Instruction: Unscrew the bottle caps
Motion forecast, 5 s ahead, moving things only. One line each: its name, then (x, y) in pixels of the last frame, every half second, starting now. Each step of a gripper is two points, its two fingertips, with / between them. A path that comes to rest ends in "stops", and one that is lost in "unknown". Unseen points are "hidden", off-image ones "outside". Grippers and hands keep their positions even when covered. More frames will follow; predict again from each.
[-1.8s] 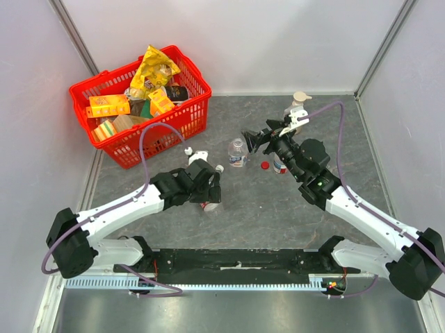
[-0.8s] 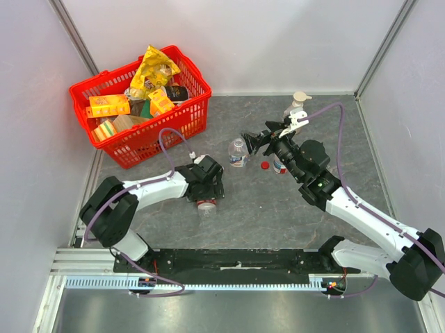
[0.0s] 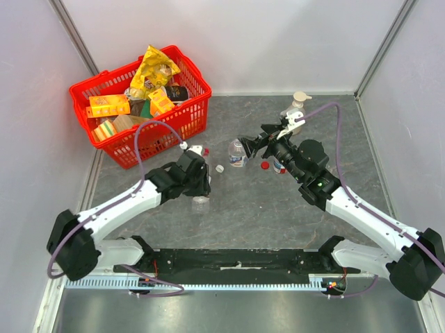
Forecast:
clear bottle with red label: (202, 184) (198, 177) (202, 182) (202, 182) (206, 181) (206, 182) (205, 184) (199, 185) (193, 185) stops
red bottle cap: (205, 151) (208, 141) (216, 149) (216, 149) hidden hidden hidden hidden (210, 153) stops
robot's left gripper: (199, 189)/(209, 190) (197, 182)/(207, 187) (200, 189)/(208, 196) (200, 187)/(209, 196) (194, 181)/(211, 195) (205, 179)/(218, 193) (212, 182)/(218, 189) (201, 183)/(208, 189) (195, 183)/(202, 188) stops
robot's right gripper: (240, 135)/(261, 125) (220, 136)/(235, 126) (207, 143)/(211, 140) (206, 144)/(208, 143) (211, 143)/(213, 140) (213, 147)/(214, 144) (213, 148)/(215, 142) (214, 147)/(223, 138) (207, 151)/(214, 147) (206, 151)/(209, 149) (205, 151)/(207, 149)

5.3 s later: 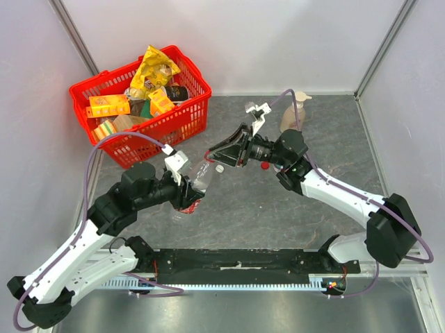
clear bottle with red label: (194, 189) (201, 198) (207, 202) (209, 200) (199, 185) (189, 181) (188, 182) (188, 183) (188, 183) (189, 185) (194, 189)
red bottle cap: (210, 156) (219, 165) (225, 171) (229, 170) (214, 151) (204, 146) (203, 148) (203, 150) (202, 150) (202, 151) (207, 155)
robot's left gripper: (198, 187)/(204, 194) (208, 195)/(211, 204) (217, 204)/(217, 214) (217, 202)/(218, 211) (202, 181)/(208, 188) (191, 177)/(199, 182) (189, 178)/(197, 183) (189, 180)/(197, 184) (189, 180)/(197, 185) (191, 182)/(198, 187) (200, 187)/(206, 194)
robot's right gripper: (207, 155)/(208, 151) (217, 164)/(216, 157) (225, 172)/(222, 164) (226, 178)/(218, 151) (221, 159)/(226, 138) (206, 146)/(218, 137) (201, 147)/(208, 144) (199, 148)/(204, 146) (199, 148)/(202, 147) (199, 149)/(201, 147) (205, 156)/(205, 152)

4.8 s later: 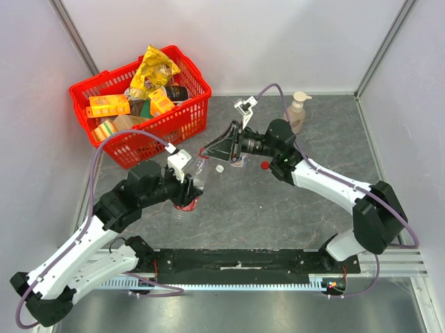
clear bottle with red label: (192, 187) (199, 194) (210, 204) (210, 206) (209, 207) (210, 210) (210, 212) (210, 205) (204, 186) (199, 174) (200, 169)
red bottle cap: (204, 153) (212, 161) (222, 171) (222, 173) (222, 174) (223, 171) (225, 165) (230, 158) (236, 155) (242, 176) hidden
robot's left gripper: (196, 185)/(203, 192) (206, 192)/(210, 200) (219, 204)/(220, 213) (221, 210)/(220, 219) (219, 212)/(218, 221) (219, 211)/(218, 220) (218, 218)/(216, 227) (219, 213)/(219, 222) (207, 186)/(214, 191) (198, 171)/(206, 174) (201, 166)/(209, 171)
robot's right gripper: (202, 153)/(203, 150) (210, 162)/(209, 156) (220, 174)/(216, 166) (222, 177)/(217, 170) (221, 177)/(217, 170) (222, 175)/(217, 168) (226, 165)/(222, 158) (228, 159)/(226, 151) (233, 154)/(235, 147) (239, 178)/(243, 174) (248, 187)/(253, 184)

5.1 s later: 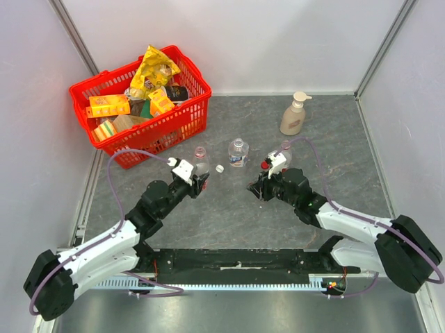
clear bottle with red label: (201, 168) (208, 170) (215, 177) (215, 179) (214, 180) (212, 181) (209, 184) stops
robot's left gripper: (200, 167)/(208, 172) (208, 167)/(215, 173) (216, 174)/(222, 180) (218, 176)/(224, 183) (215, 177)/(224, 186) (212, 173)/(223, 185) (210, 176)/(225, 191) (209, 173)/(224, 189) (201, 161)/(219, 177) (187, 143)/(208, 152) (168, 149)/(192, 147)
robot's right gripper: (249, 186)/(254, 183) (251, 185)/(257, 183) (249, 188)/(263, 184) (247, 189)/(265, 184) (247, 189)/(265, 183) (247, 188)/(265, 182) (246, 187)/(264, 180) (246, 186)/(264, 179) (246, 182)/(264, 175) (247, 170)/(266, 162) (247, 164)/(267, 155)

